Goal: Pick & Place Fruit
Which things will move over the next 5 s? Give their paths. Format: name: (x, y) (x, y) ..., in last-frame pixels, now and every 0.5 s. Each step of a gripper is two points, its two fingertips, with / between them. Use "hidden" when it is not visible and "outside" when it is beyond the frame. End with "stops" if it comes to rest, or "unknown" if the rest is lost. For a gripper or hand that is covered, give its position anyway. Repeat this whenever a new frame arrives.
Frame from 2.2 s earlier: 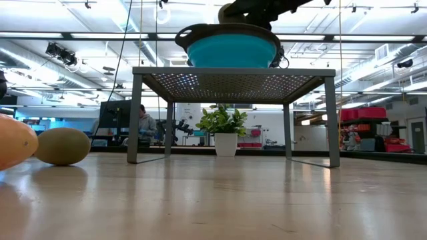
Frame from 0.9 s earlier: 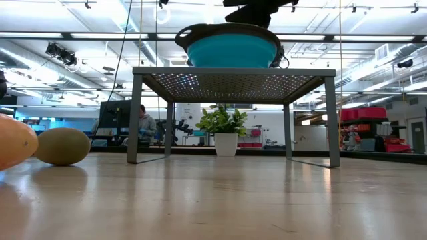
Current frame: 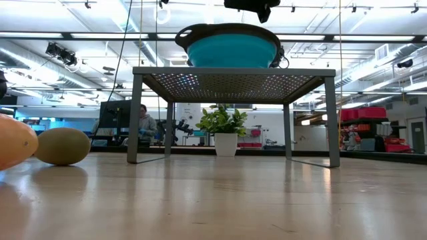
robot's left gripper: outside outside outside outside outside outside outside outside (74, 4)/(74, 3) (44, 43)/(43, 42) (30, 88)/(29, 88)
robot's right gripper: (225, 2)/(225, 5) outside outside outside outside outside outside stops

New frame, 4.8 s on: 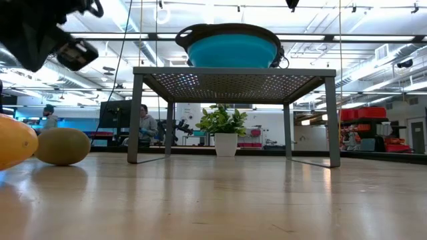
robot's left gripper: (34, 70)/(34, 69) (19, 106)/(19, 106) (42, 109)/(37, 108) (61, 114)/(15, 101) (78, 116)/(15, 103) (81, 141)/(24, 144) (83, 146)/(29, 153) (81, 151)/(27, 159) (78, 152)/(30, 158) (74, 152)/(36, 157) (69, 153)/(37, 157)

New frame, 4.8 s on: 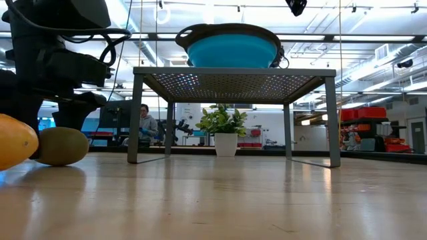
brown kiwi: (59, 147) (60, 139) (60, 132) (55, 125) (49, 120) (52, 112) (83, 95) (96, 79) (107, 62) (120, 42) (134, 24)
robot's left gripper: (70, 153)/(35, 157) (70, 153)/(37, 157) (64, 145)/(29, 144) (68, 139)/(33, 136) (60, 126)/(24, 122) (59, 126)/(24, 122) (96, 102)/(76, 96) (99, 98)/(82, 91) (121, 60)/(110, 49) (129, 48)/(119, 36) (144, 37)/(137, 24)

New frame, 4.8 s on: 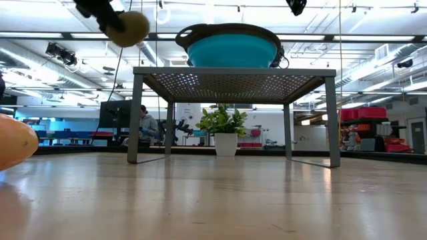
brown kiwi: (127, 29) (143, 17) (160, 4) (167, 1) (173, 0) hidden hidden (209, 9) (215, 14) (221, 23) (225, 31)
robot's left gripper: (133, 45)/(124, 32) (152, 34)/(148, 20) (165, 22)/(162, 7) (177, 7)/outside (185, 1)/outside outside outside (214, 25)/(217, 13) (216, 27)/(218, 15) (222, 46)/(225, 34) (222, 46)/(225, 35)

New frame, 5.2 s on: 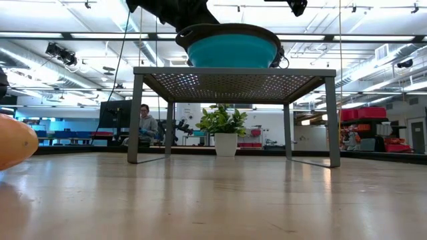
robot's left gripper: (222, 46)/(225, 34) (221, 48)/(225, 34) (221, 48)/(225, 34) (222, 43)/(224, 36) (223, 41)/(224, 38) (223, 40)/(223, 39) (223, 40)/(223, 39) (222, 26)/(222, 26) (221, 20)/(221, 20) outside outside

